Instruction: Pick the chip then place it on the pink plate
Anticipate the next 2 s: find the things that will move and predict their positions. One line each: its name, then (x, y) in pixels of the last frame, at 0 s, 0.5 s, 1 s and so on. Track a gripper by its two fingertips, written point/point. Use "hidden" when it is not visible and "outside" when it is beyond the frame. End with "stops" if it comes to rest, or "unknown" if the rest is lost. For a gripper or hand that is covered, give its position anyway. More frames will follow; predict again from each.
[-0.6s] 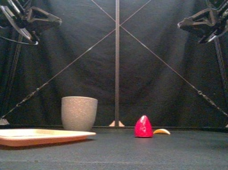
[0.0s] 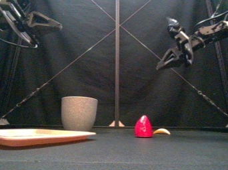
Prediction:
left gripper: (62, 27)/(61, 29) (59, 39)/(58, 41) (59, 41)/(58, 43) (58, 43)/(57, 45) (58, 43)/(57, 45)
right gripper: (157, 68)/(158, 69) (170, 93)/(172, 94) (155, 100)/(160, 108) (152, 107)/(158, 120) (156, 120)/(161, 129)

